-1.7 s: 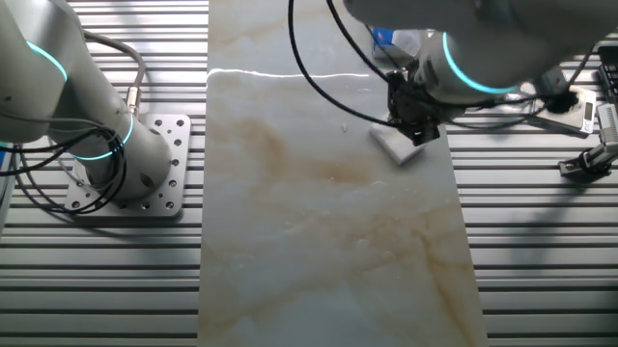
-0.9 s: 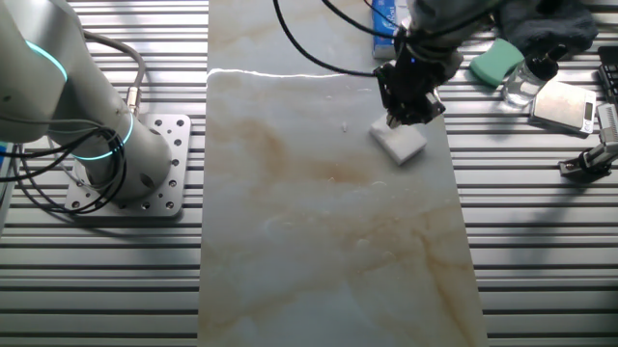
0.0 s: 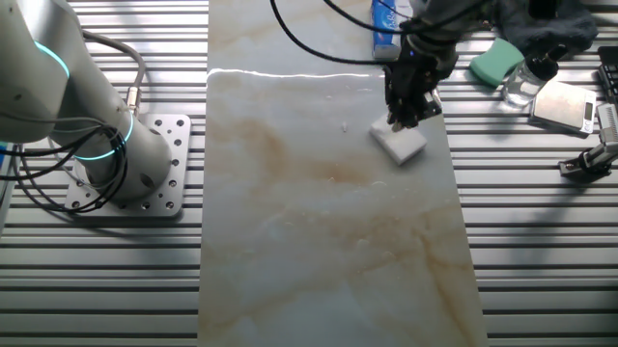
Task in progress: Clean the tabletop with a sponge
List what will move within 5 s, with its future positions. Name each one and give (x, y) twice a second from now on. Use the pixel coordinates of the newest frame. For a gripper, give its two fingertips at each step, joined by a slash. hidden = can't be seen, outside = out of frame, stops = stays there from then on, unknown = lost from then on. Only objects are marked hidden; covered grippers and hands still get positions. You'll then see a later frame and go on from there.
gripper: (395, 125)/(396, 125) (392, 119)/(396, 129) (391, 113)/(398, 132) (389, 113)/(399, 131) (390, 115)/(400, 132) (396, 117)/(405, 134) (396, 121)/(405, 138) (398, 123)/(406, 140) (393, 125)/(402, 142) stops

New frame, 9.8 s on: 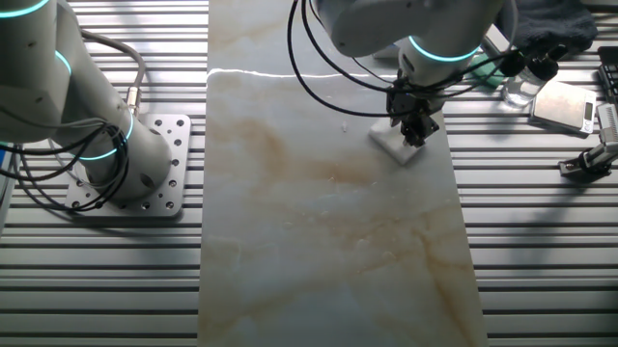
white sponge: (398, 138) (398, 138) (399, 136) (399, 136) (400, 136) (400, 136) (400, 136) (401, 136) (395, 134) (389, 132) (387, 129)
gripper: (396, 125)/(407, 140) (396, 125)/(406, 140) (399, 130)/(410, 145) (409, 133)/(420, 148) (409, 135)/(420, 150) (407, 136)/(418, 151) (409, 139)/(416, 148) (412, 143)/(412, 143) (408, 139)/(408, 139) (398, 139)/(398, 139) (396, 134)/(396, 134)

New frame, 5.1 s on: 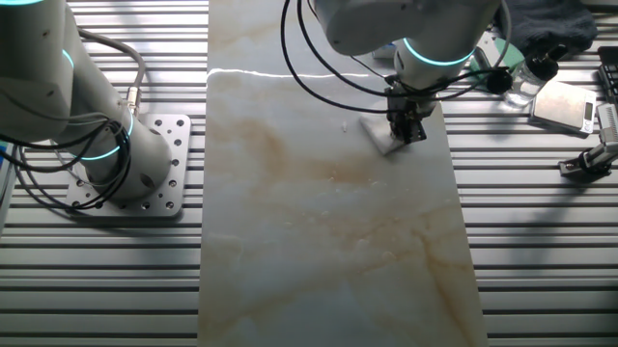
white sponge: (386, 128) (386, 128) (386, 128) (386, 128) (383, 124) (380, 119) (374, 112) (363, 108) (358, 107) stops
gripper: (396, 135)/(396, 135) (396, 135)/(396, 135) (396, 134)/(396, 134) (396, 134)/(396, 134) (396, 134)/(396, 134) (389, 125)/(389, 125) (384, 114)/(384, 114) (371, 112)/(371, 112) (364, 112)/(364, 112) stops

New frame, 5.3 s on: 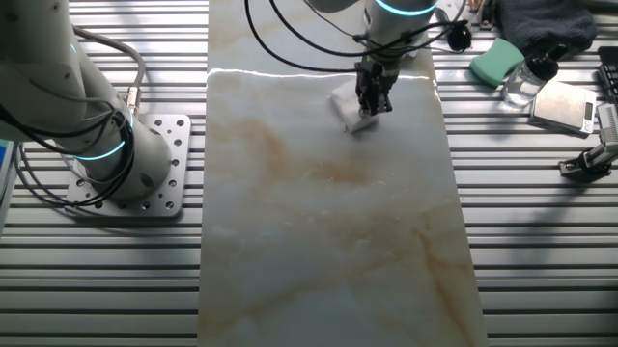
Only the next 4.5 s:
white sponge: (354, 106) (354, 106) (354, 106) (354, 106) (354, 106) (354, 106) (352, 107) (348, 107) (345, 108) (342, 109)

